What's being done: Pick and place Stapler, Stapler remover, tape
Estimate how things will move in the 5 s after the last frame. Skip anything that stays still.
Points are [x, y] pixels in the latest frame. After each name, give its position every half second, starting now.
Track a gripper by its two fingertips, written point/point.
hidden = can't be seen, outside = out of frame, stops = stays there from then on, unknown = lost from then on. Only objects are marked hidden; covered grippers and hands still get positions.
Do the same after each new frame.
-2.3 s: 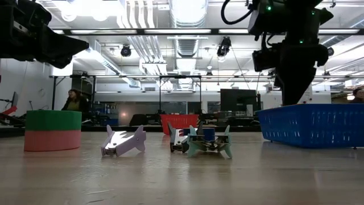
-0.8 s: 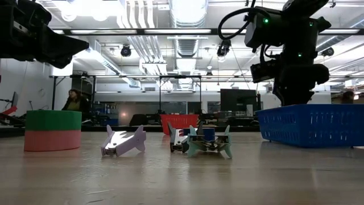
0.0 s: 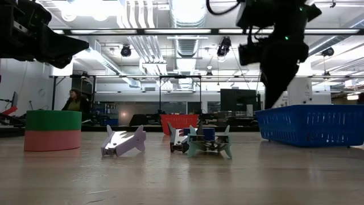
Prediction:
blue tape roll: [199, 135] [199, 135] [199, 135] [201, 135] [202, 135] [210, 131] [242, 116] [275, 100] [301, 101] [305, 112] hidden
robot's right gripper: [268, 108]/[267, 110] [216, 77]/[215, 80] [199, 113]/[199, 114] [205, 130]/[203, 130] [205, 133]/[205, 132] [204, 123]/[203, 123] [224, 97]/[224, 97] [264, 74]/[264, 75] [302, 95]/[302, 97] [305, 112]/[305, 113] [307, 112]/[307, 113]

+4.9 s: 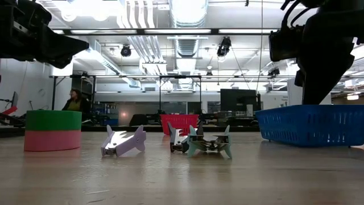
robot's right gripper: [307, 112]/[307, 113] [306, 111]/[306, 112] [313, 110]/[312, 111] [315, 110]/[314, 112] [312, 109]/[311, 113] [288, 90]/[287, 94] [250, 75]/[250, 78] [231, 70]/[231, 71] [225, 73]/[225, 73] [227, 75]/[227, 75] [227, 63]/[227, 63]

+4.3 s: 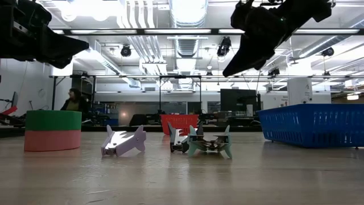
green tape roll: [53, 120] [53, 120] [53, 120] [53, 120] [53, 120] [53, 120] [63, 113] [87, 94] [111, 76] [144, 15] hidden
robot's left gripper: [84, 51]/[83, 50] [84, 51]/[83, 50] [86, 27]/[85, 26] [92, 35]/[92, 35] [96, 66]/[94, 63] [77, 94]/[65, 86] [77, 119]/[65, 116] [77, 118]/[71, 117] [123, 72]/[121, 71] outside outside
robot's right gripper: [225, 75]/[225, 75] [230, 72]/[230, 72] [226, 54]/[226, 54] [225, 52]/[225, 52] [222, 75]/[222, 75] [223, 76]/[223, 76] [223, 76]/[223, 76] [223, 76]/[223, 76] [214, 60]/[214, 60] outside outside

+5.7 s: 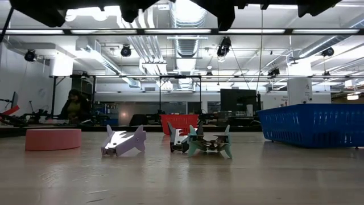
green tape roll: hidden hidden [187, 1] [193, 6] [211, 21] [248, 60] [284, 78] [291, 100] [293, 109] hidden hidden
robot's left gripper: outside outside outside outside [186, 5]/[189, 0] [186, 15]/[189, 10] [186, 19]/[189, 15] [186, 20]/[189, 15] [186, 21]/[189, 16] [186, 21]/[189, 16] [178, 35]/[180, 32]
robot's right gripper: outside outside outside outside [206, 12]/[206, 16] [244, 59]/[244, 62] [282, 77]/[283, 79] [294, 104]/[294, 105] [297, 111]/[297, 112] [294, 111]/[295, 112] [282, 98]/[284, 100]

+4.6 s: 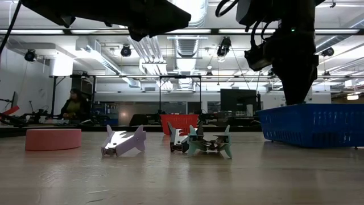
red tape roll: [53, 140] [53, 140] [53, 140] [53, 140] [52, 140] [51, 140] [61, 138] [105, 116] [159, 53] [169, 23] [172, 9]
robot's left gripper: [186, 21]/[188, 17] [171, 42]/[173, 38] [86, 99]/[83, 97] [67, 129]/[61, 129] [70, 118]/[63, 114] [71, 135]/[64, 134] [78, 132]/[73, 132] [117, 110]/[115, 111] [162, 47]/[161, 47] [167, 21]/[168, 20] [170, 7]/[170, 6]
robot's right gripper: [293, 111]/[295, 112] [280, 94]/[282, 97] [260, 73]/[261, 75] [261, 71]/[262, 73] [261, 71]/[262, 74] [259, 72]/[259, 73] [254, 70]/[255, 72] [214, 45]/[214, 47] [197, 37]/[197, 40] [186, 24]/[186, 35] outside/[174, 10]

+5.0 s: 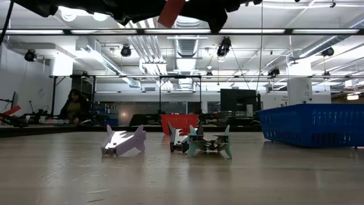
red tape roll: [172, 9] [171, 7] [183, 16] [248, 52] [308, 81] hidden hidden hidden hidden hidden hidden
robot's left gripper: [170, 7]/[170, 6] [170, 7]/[170, 5] [169, 14]/[169, 12] [168, 17]/[169, 14] [168, 16]/[169, 14] [168, 17]/[169, 15] [168, 19]/[168, 17] [167, 21]/[168, 18] [150, 63]/[149, 60] [117, 87]/[117, 80] [116, 115]/[120, 108]
robot's right gripper: outside/[174, 10] outside [185, 7]/[185, 10] [259, 42]/[259, 44] [311, 73]/[311, 75] [326, 97]/[325, 99] [326, 98]/[324, 101] [324, 94]/[322, 98] [282, 73]/[283, 76] [240, 57]/[241, 58] [241, 35]/[241, 34]

